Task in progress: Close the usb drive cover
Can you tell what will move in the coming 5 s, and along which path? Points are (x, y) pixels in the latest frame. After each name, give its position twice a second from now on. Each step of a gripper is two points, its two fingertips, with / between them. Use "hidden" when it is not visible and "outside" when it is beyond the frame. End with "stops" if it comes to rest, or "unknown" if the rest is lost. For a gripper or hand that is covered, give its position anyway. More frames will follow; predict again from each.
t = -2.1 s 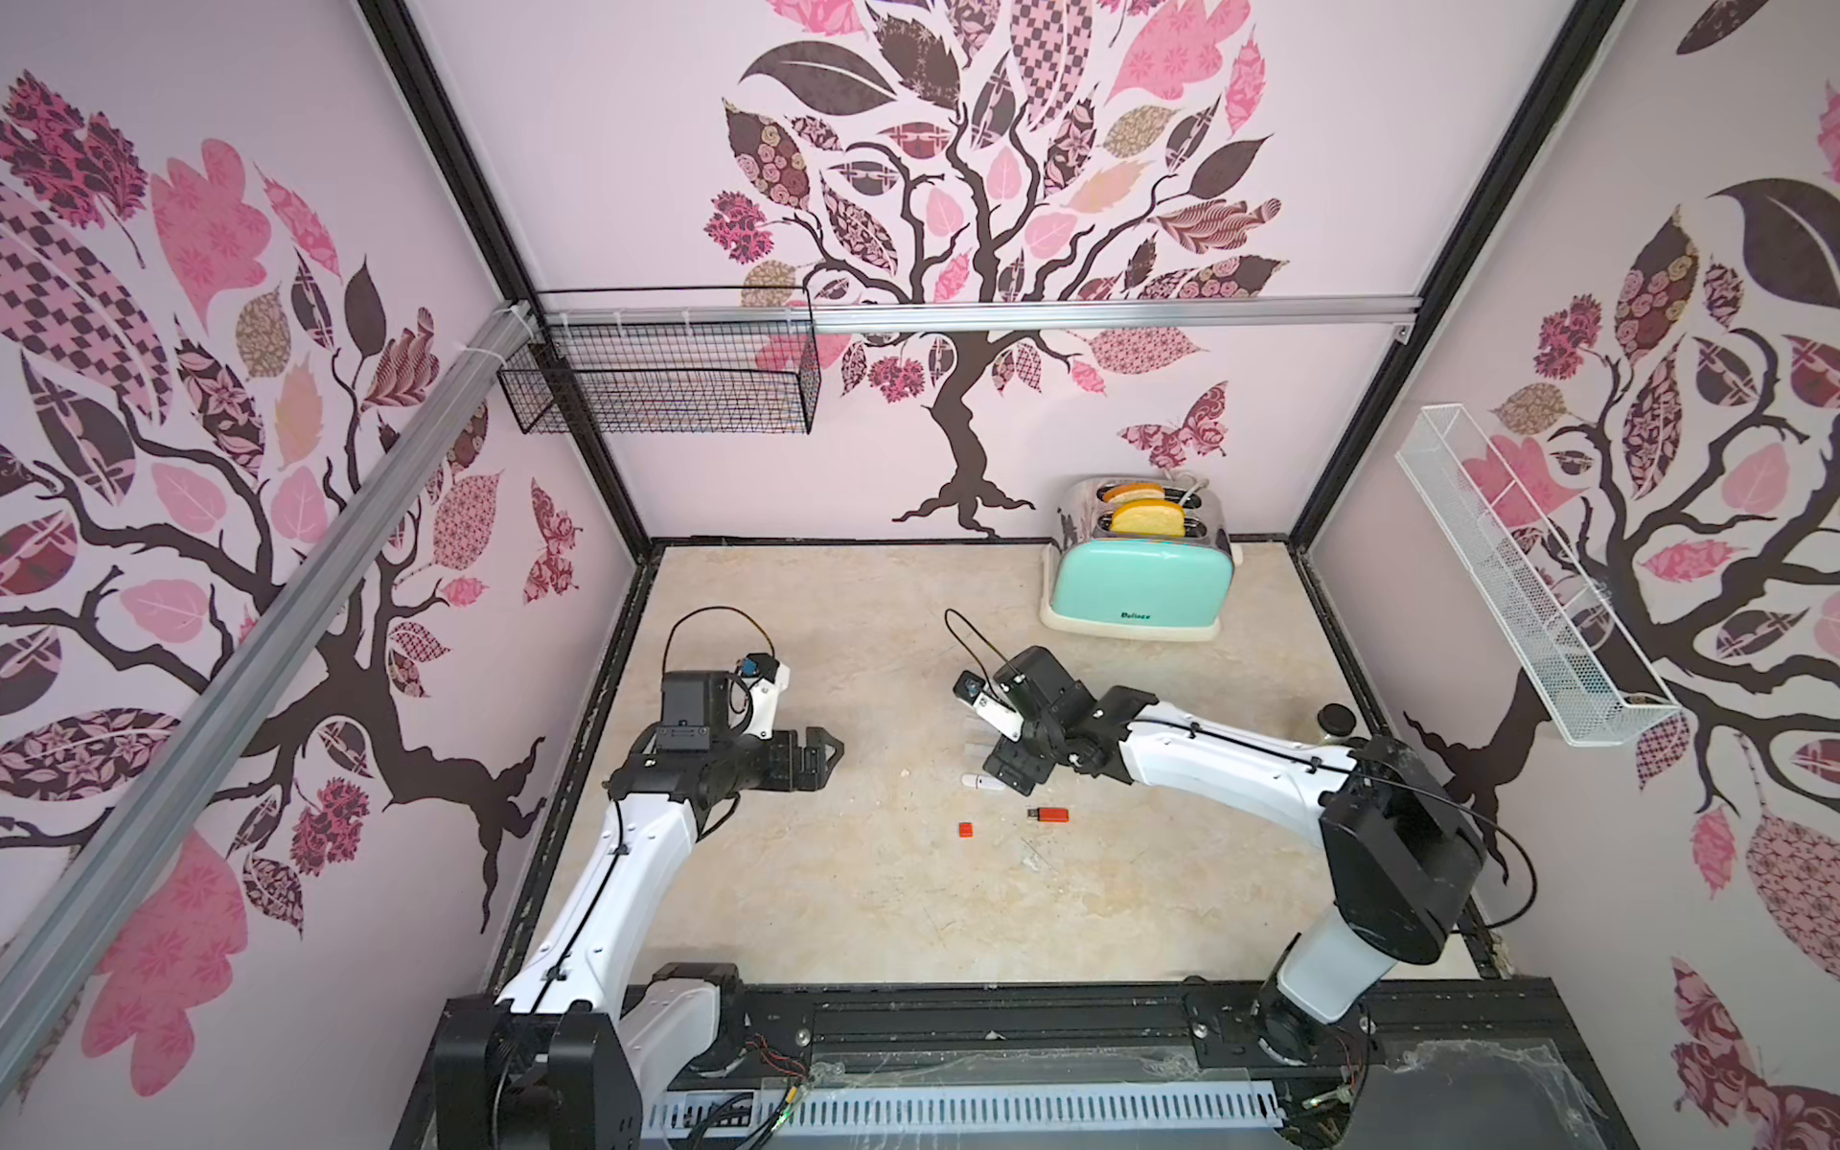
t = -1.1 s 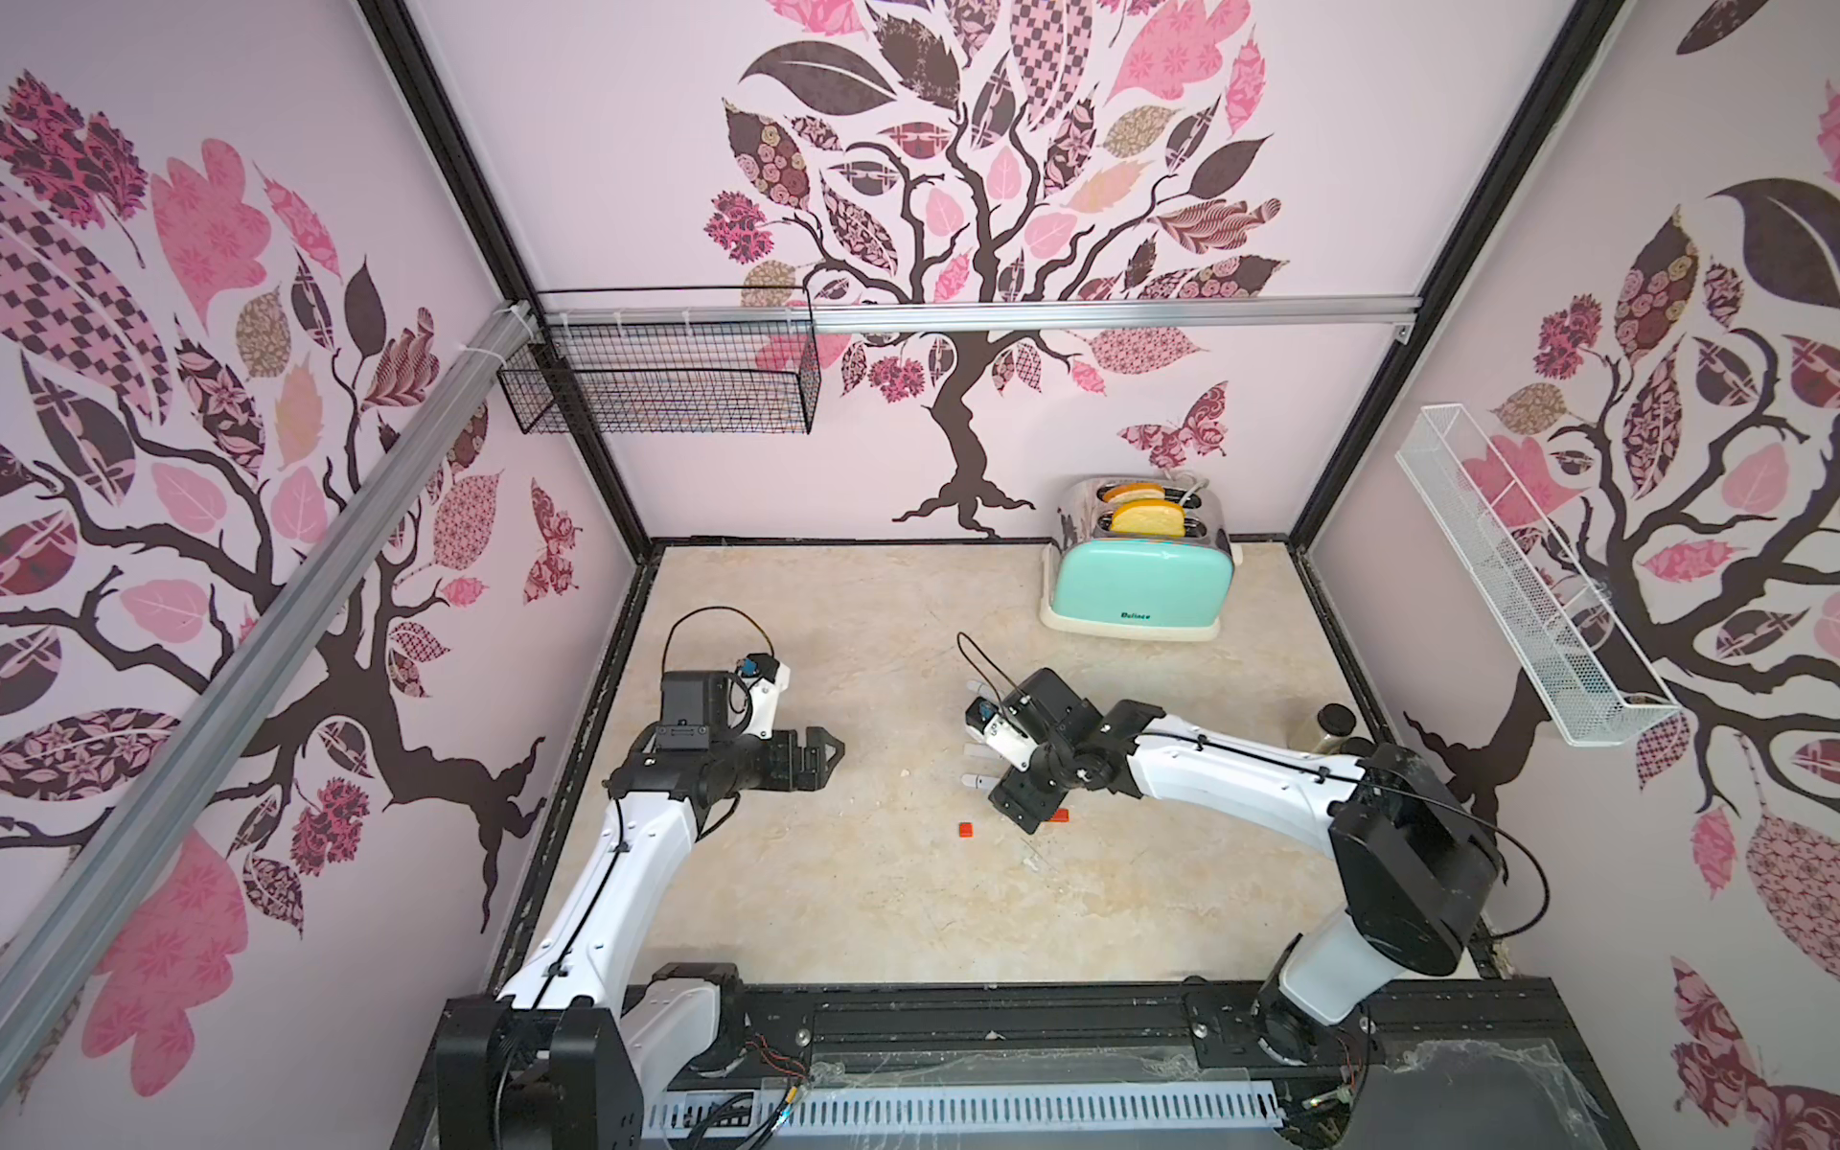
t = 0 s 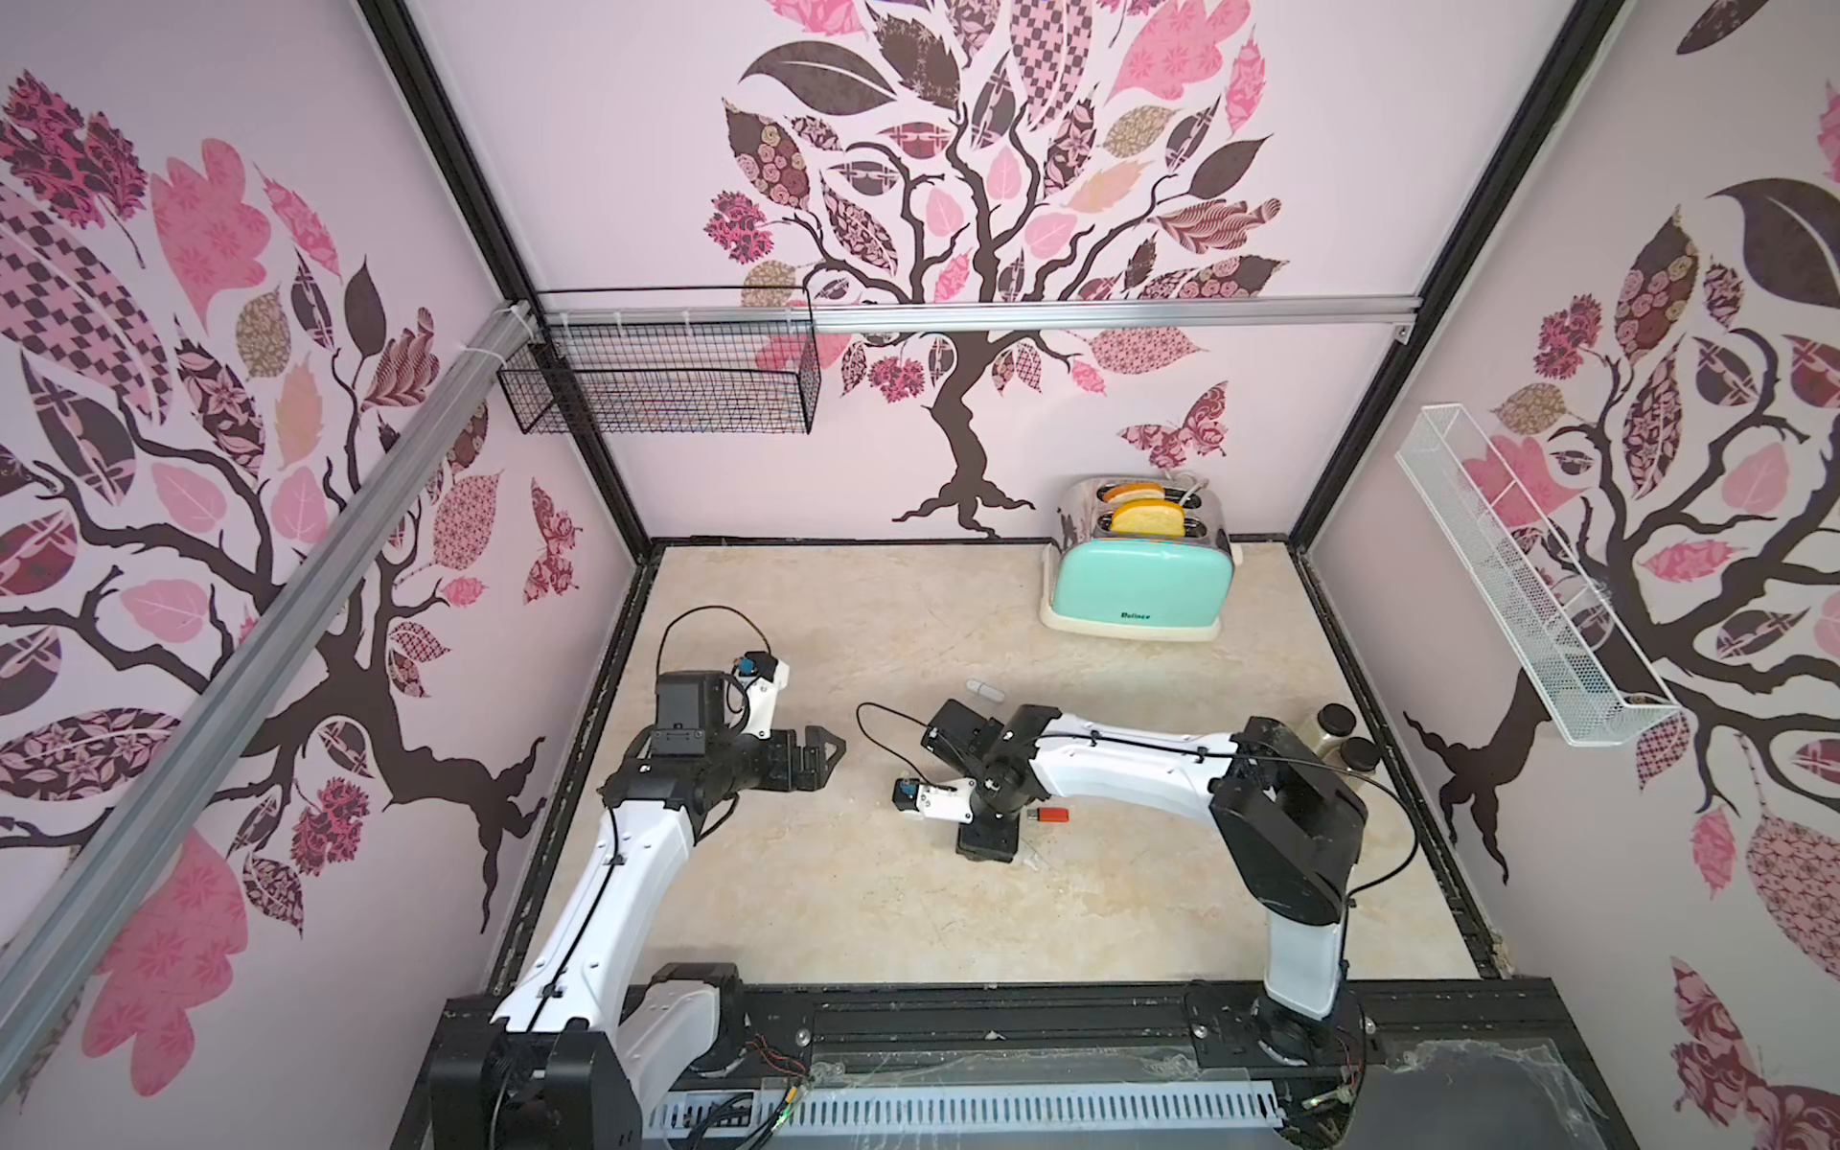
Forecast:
robot's left gripper: (781, 743)/(843, 747) (781, 743)/(843, 747) (781, 744)/(843, 747) (781, 744)/(843, 747) (781, 744)/(843, 747) (804, 752)/(857, 747) (855, 753)/(887, 741) (892, 754)/(909, 741) (895, 755)/(907, 746) stops
robot's right gripper: (974, 857)/(978, 816) (967, 837)/(973, 810) (967, 847)/(972, 820) (966, 844)/(969, 827) (968, 838)/(970, 828) (962, 818)/(964, 809) (926, 782)/(929, 773) (903, 769)/(906, 760) (900, 770)/(903, 760) (899, 764)/(902, 755) (905, 778)/(916, 746)

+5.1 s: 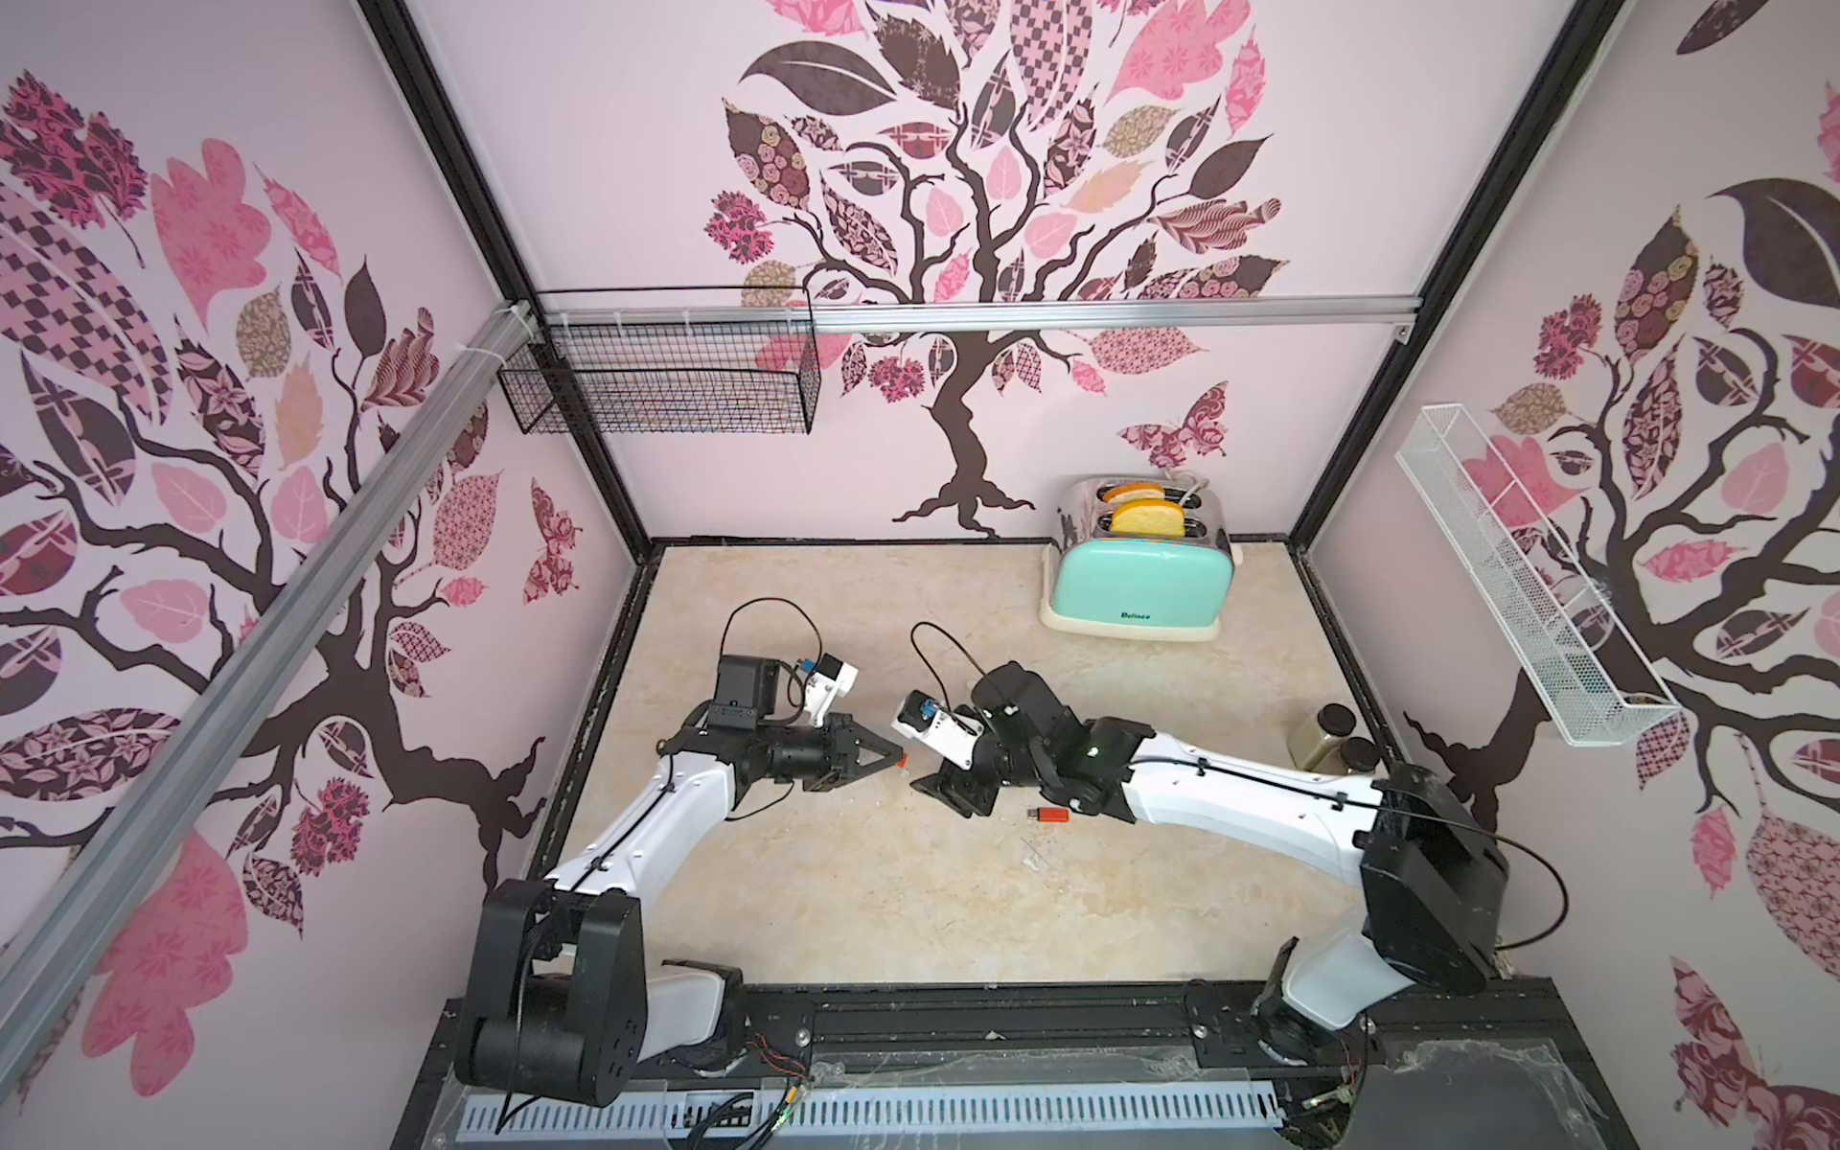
robot's right gripper: (913, 787)/(931, 741) (976, 792)/(1019, 739) (998, 815)/(1048, 781) (1005, 819)/(1049, 793) (1014, 831)/(1054, 809) (1024, 846)/(1051, 829) (1021, 840)/(1052, 822) (1031, 837)/(1052, 826) stops

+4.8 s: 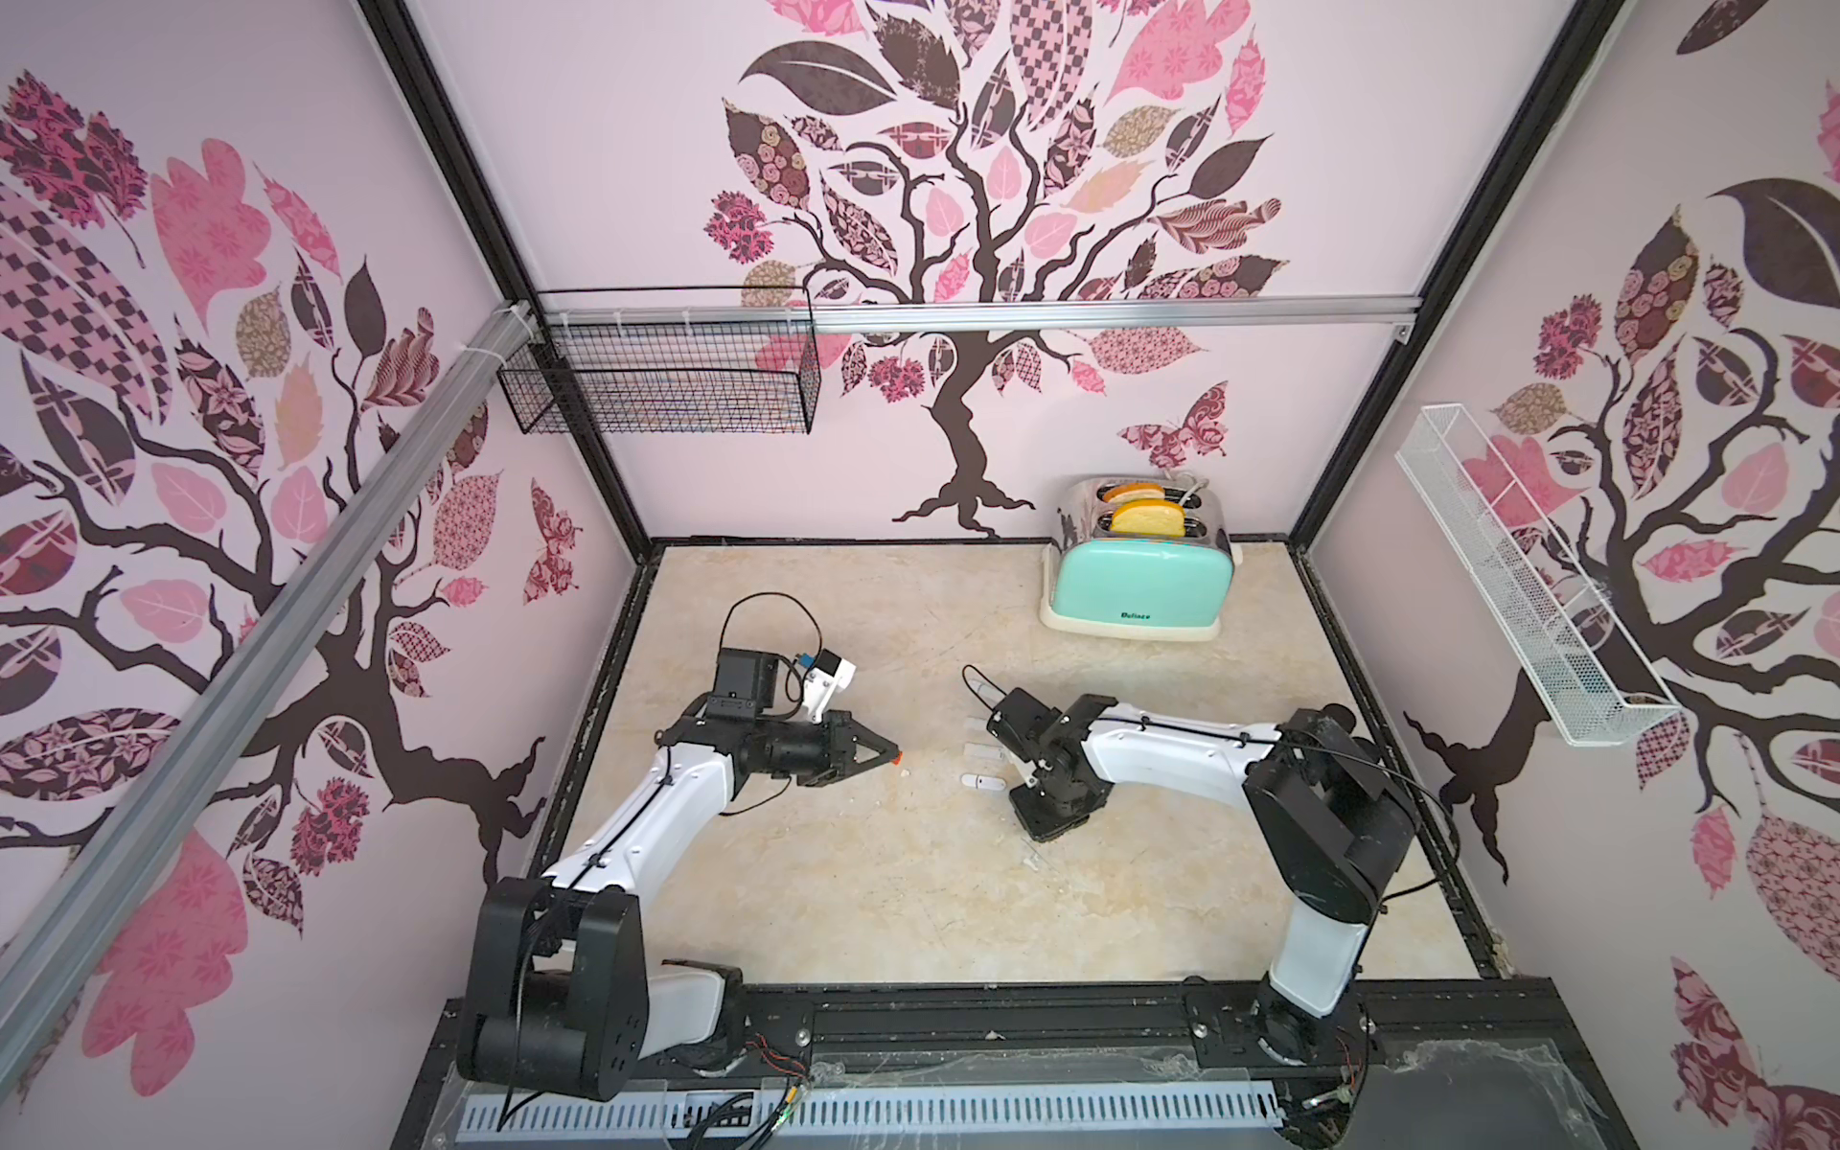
robot's right gripper: (1042, 832)/(1050, 828) (1042, 832)/(1050, 828) (1012, 807)/(1019, 801) (960, 783)/(965, 776) (930, 785)/(936, 776) stops

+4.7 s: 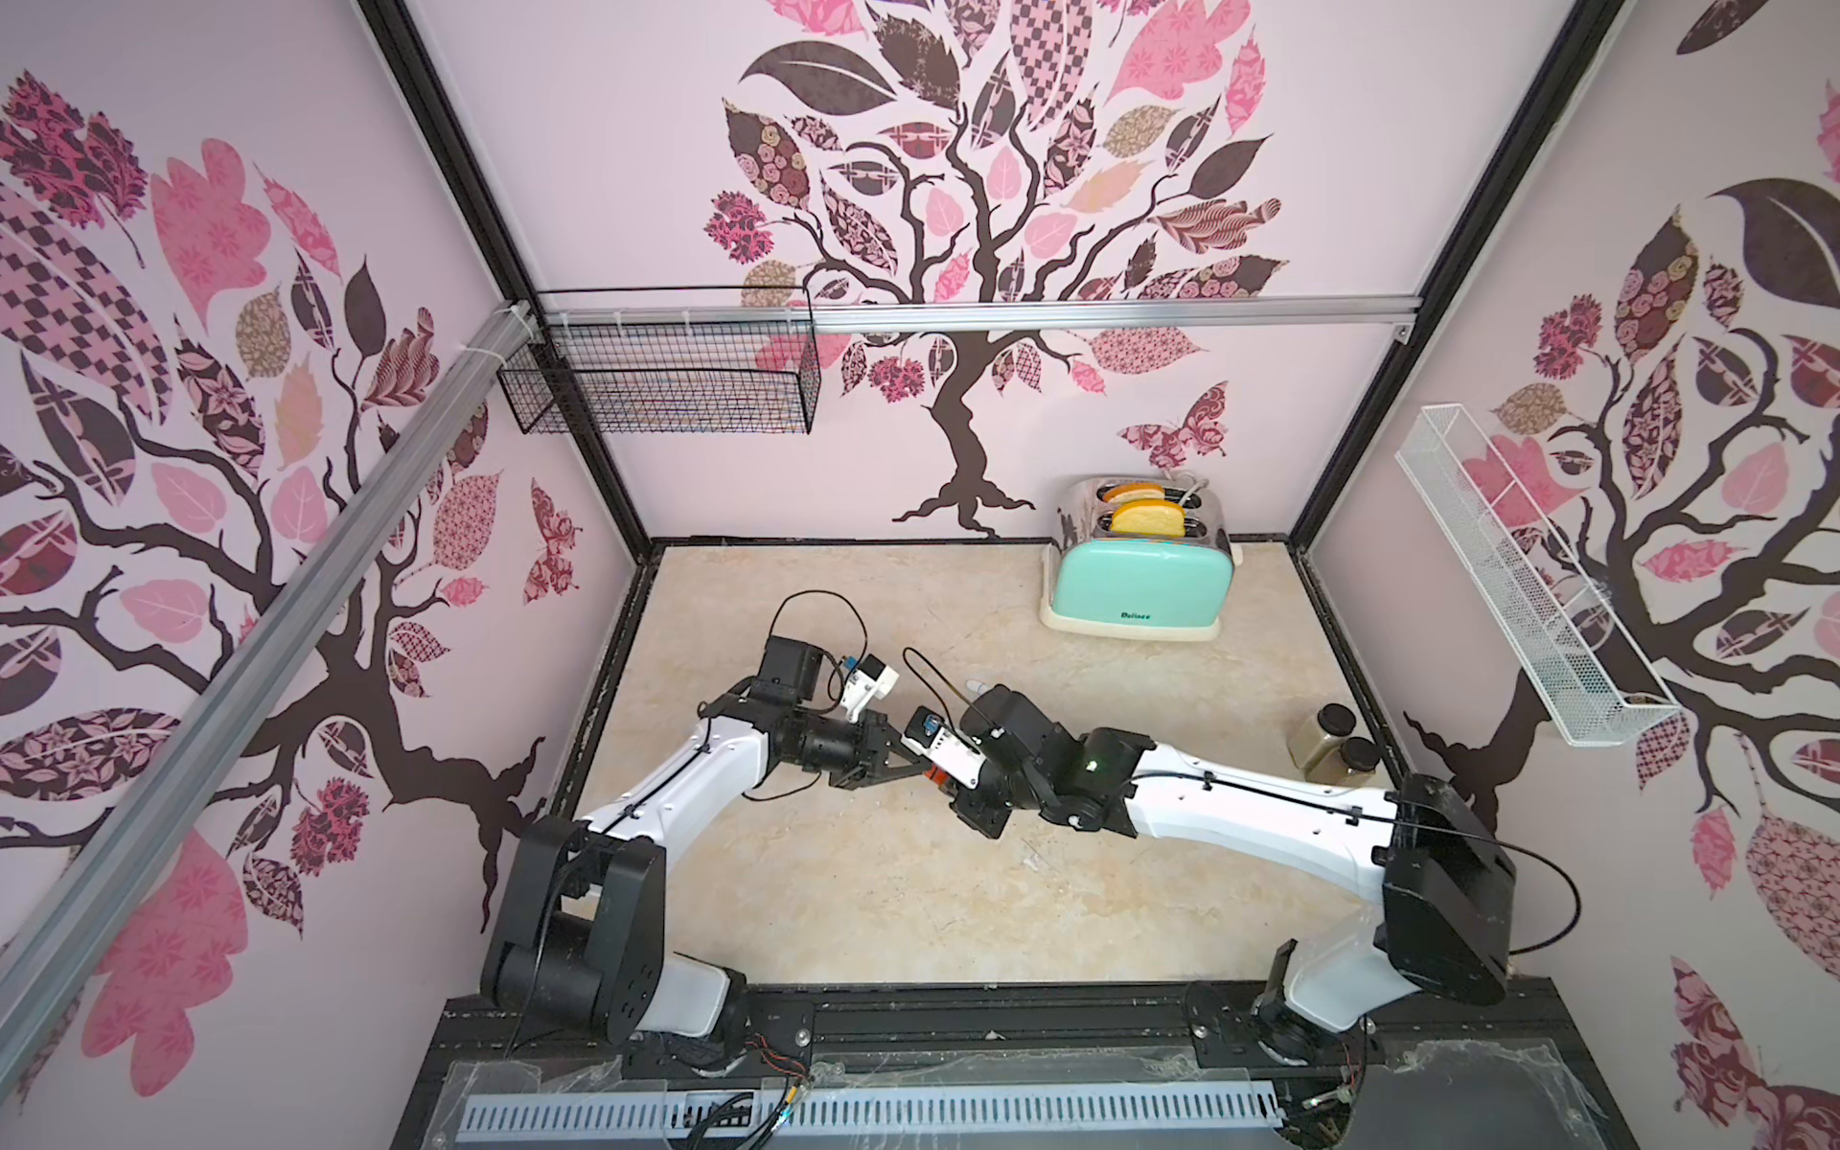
red usb cap: (926, 770) (930, 761) (935, 751) (940, 742) (957, 780) (963, 827) (965, 838) stops
red usb drive: (937, 776) (942, 768) (947, 759) (952, 750) (971, 787) (977, 830) (980, 841) stops
robot's left gripper: (926, 768)/(930, 766) (922, 764)/(926, 762) (917, 761)/(921, 760) (877, 752)/(905, 742) (817, 734)/(860, 724) (777, 735)/(835, 725) (774, 734)/(833, 724) (771, 735)/(831, 725) (746, 729)/(812, 721) (736, 704)/(804, 704) (729, 694)/(796, 695)
robot's right gripper: (940, 788)/(945, 779) (931, 781)/(936, 773) (927, 779)/(932, 770) (952, 761)/(957, 752) (978, 799)/(980, 790) (985, 836)/(987, 827) (990, 856)/(991, 846) (984, 861)/(988, 815) (992, 838)/(1007, 774) (1022, 757)/(1069, 701) (1149, 681)/(1220, 677)

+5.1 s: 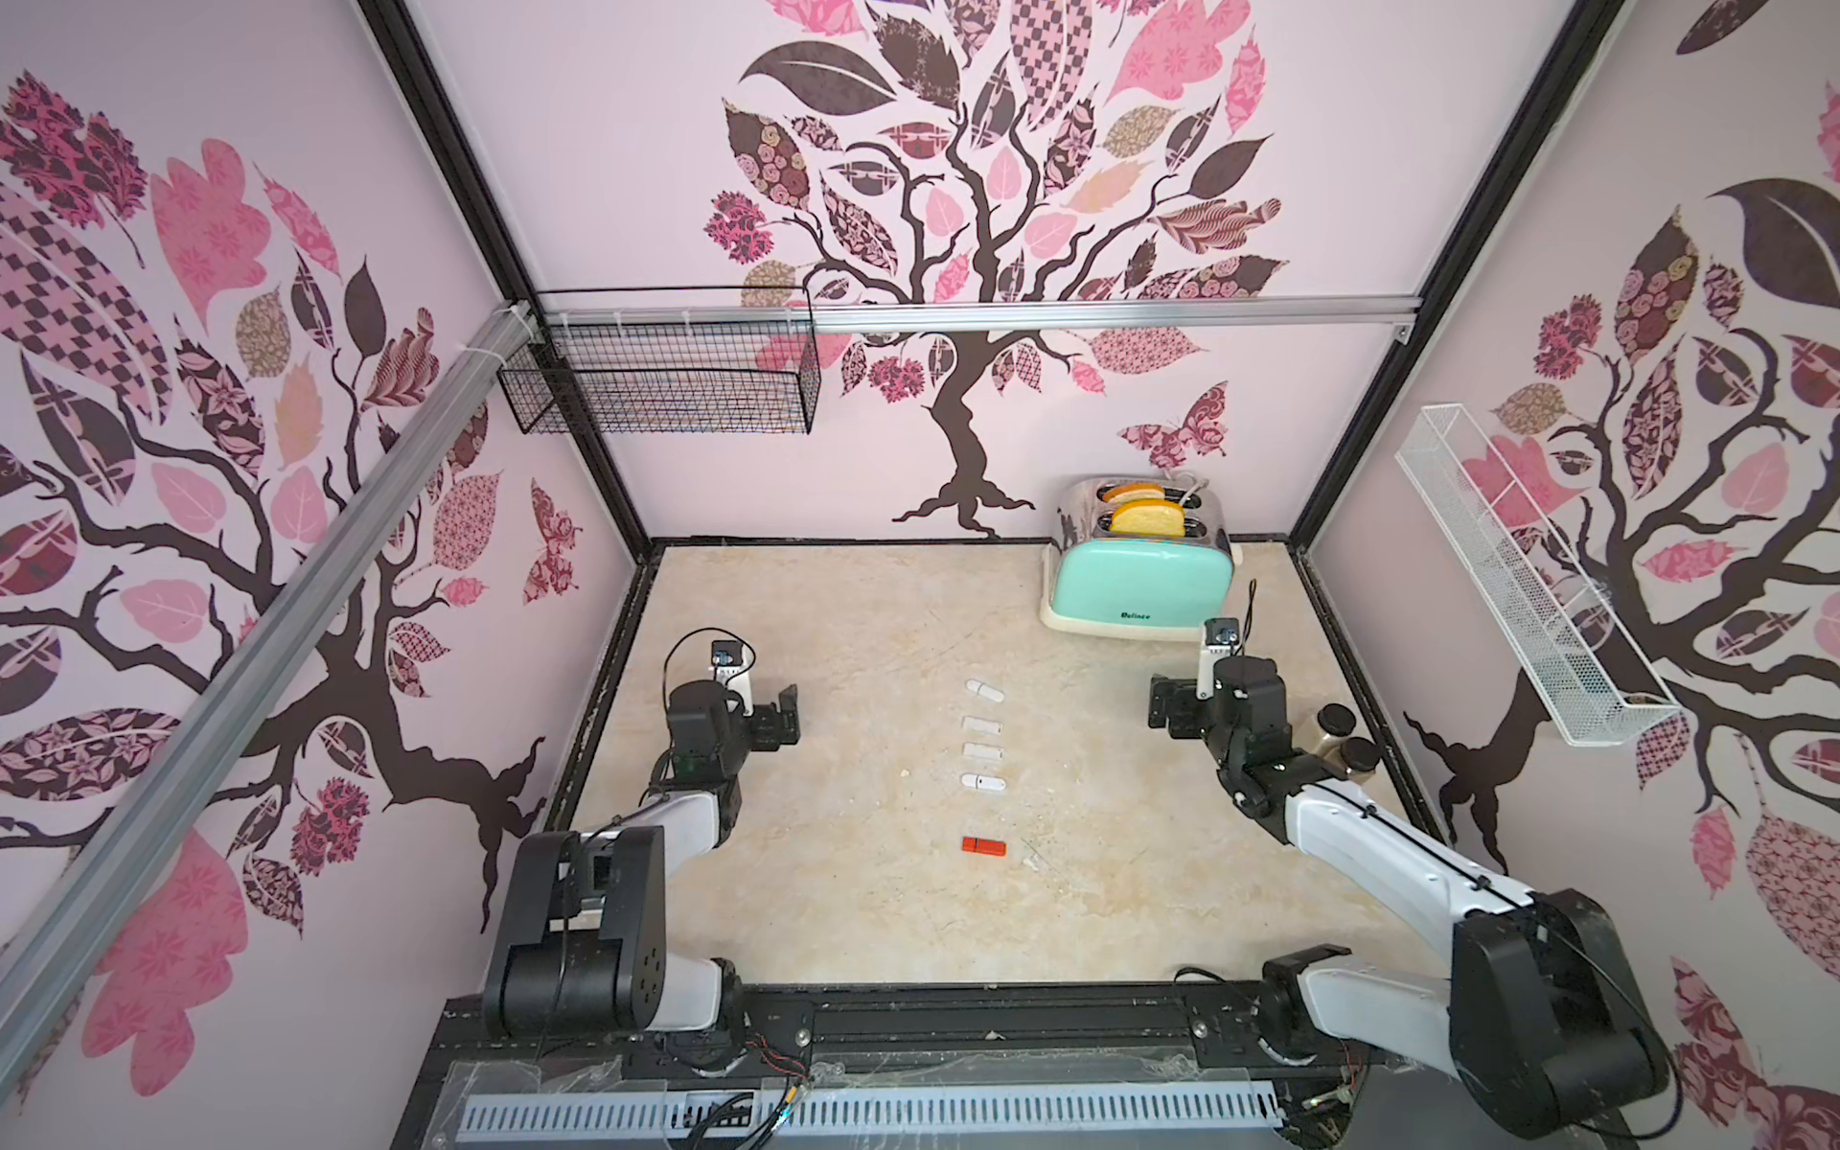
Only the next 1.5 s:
robot's right gripper: (1155, 678)/(1226, 677) (1165, 683)/(1234, 686) (1191, 671)/(1259, 683) (1190, 681)/(1257, 692)

